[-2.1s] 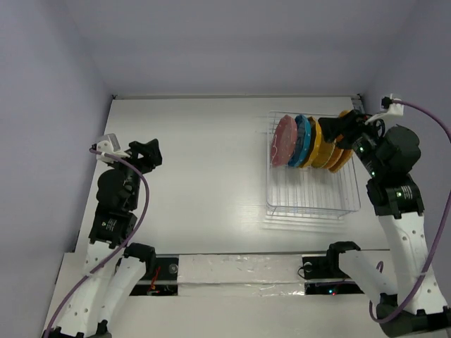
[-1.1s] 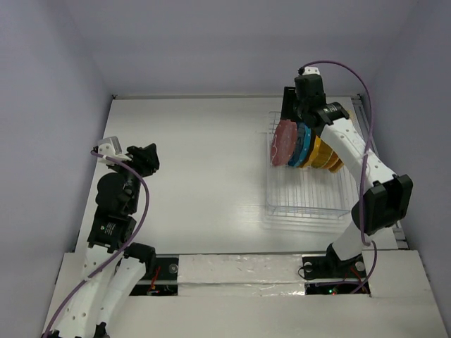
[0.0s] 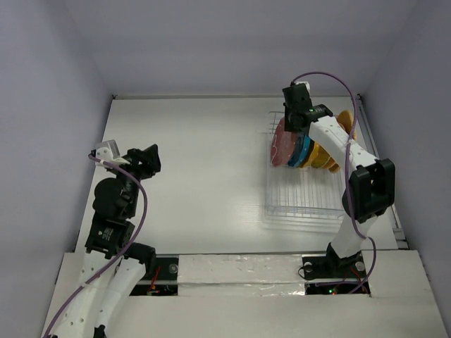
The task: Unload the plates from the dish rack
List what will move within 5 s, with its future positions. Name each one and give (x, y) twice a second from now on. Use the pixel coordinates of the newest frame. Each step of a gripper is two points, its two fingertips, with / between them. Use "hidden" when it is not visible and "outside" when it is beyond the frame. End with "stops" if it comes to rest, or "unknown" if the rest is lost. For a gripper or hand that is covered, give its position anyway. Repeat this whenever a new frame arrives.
pink polka-dot plate: (284, 142) (272, 134) (230, 134) (195, 142) (189, 153) stops
blue polka-dot plate: (299, 141) (299, 141) (299, 141) (299, 141) (299, 141) (299, 141) (299, 141) (299, 141) (299, 134) (282, 116) (217, 136)
left gripper: (130, 150)/(156, 145) (130, 151)/(157, 146) (130, 151)/(157, 146) (130, 152)/(157, 146) (129, 152)/(156, 146) (127, 153)/(155, 147) (122, 155)/(150, 148) (124, 154)/(153, 148) (125, 154)/(154, 148) (126, 154)/(154, 148) (129, 151)/(156, 146)
right gripper: (286, 130)/(291, 131) (275, 124)/(280, 126) (238, 124)/(242, 126) (207, 131)/(211, 134) (201, 144)/(210, 147) (223, 138)/(232, 141) (290, 129)/(301, 134) (293, 133)/(302, 136) (296, 129)/(301, 131) (290, 119)/(293, 123) (231, 133)/(234, 137)

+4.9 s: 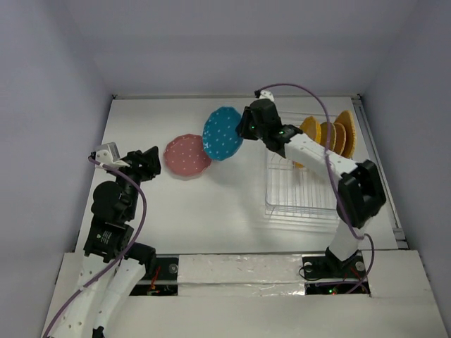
blue polka-dot plate: (223, 133) (196, 148) (189, 153) stops
yellow polka-dot plate: (308, 142) (308, 142) (308, 142) (308, 142) (308, 142) (308, 136) (302, 125) (238, 134) (202, 146) (196, 149) (190, 150)
right gripper: (237, 130)/(240, 134) (211, 144)/(214, 147) (196, 151)/(208, 154) (266, 134)/(277, 140) (300, 135)/(310, 140) (302, 136)/(307, 138) (301, 131)/(305, 134) (245, 135)/(248, 138) (211, 146)/(215, 149) (202, 155)/(211, 157) (198, 159)/(209, 159)

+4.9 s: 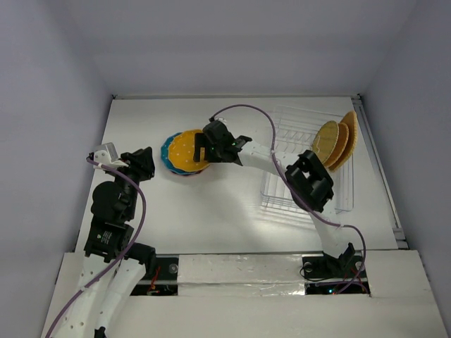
green-rimmed round bamboo plate: (324, 143) (324, 143) (324, 143) (324, 143) (325, 142) (332, 135) (240, 154) (216, 204) stops
right gripper: (195, 161)/(206, 161) (210, 151)/(221, 152) (255, 141)/(265, 144) (317, 144)/(326, 149) (325, 142)/(329, 145) (334, 139)/(337, 142) (256, 149)/(259, 152) (227, 191)/(230, 193) (229, 191)/(239, 189) (288, 154)/(298, 158) (315, 146)/(325, 151)

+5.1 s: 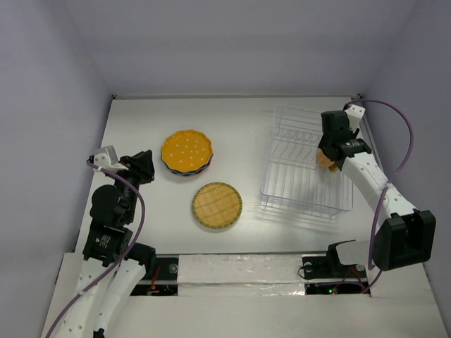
round orange wicker plate: (333, 145) (333, 145) (337, 143) (286, 132) (242, 164) (219, 196) (220, 202) (221, 206) stops
square wicker plate: (343, 141) (343, 141) (343, 141) (343, 141) (343, 141) (343, 141) (343, 141) (343, 141) (343, 141) (345, 138) (352, 120)
right gripper: (319, 146)/(328, 151) (325, 143)/(333, 148) (330, 142)/(334, 145) (297, 135)/(301, 138) (259, 162)/(261, 165) (234, 189)/(237, 191) (246, 172)/(252, 180) (282, 147)/(288, 160) (338, 138)/(349, 144) (340, 136)/(346, 139) (349, 121)/(353, 124)

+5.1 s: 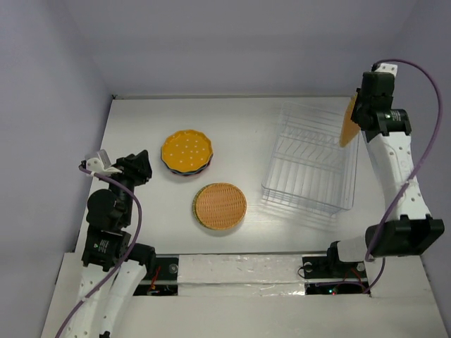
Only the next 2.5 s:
square wicker plate: (354, 115) (237, 151) (219, 184) (214, 196) stops
left gripper: (118, 158)/(147, 151) (121, 156)/(149, 149) (127, 153)/(154, 148) (131, 150)/(156, 148) (131, 150)/(157, 148) (121, 148)/(148, 141)
right gripper: (352, 118)/(355, 120) (259, 155)/(261, 158) (237, 184)/(240, 187) (232, 195)/(238, 200) (233, 191)/(244, 202) (282, 159)/(292, 182)

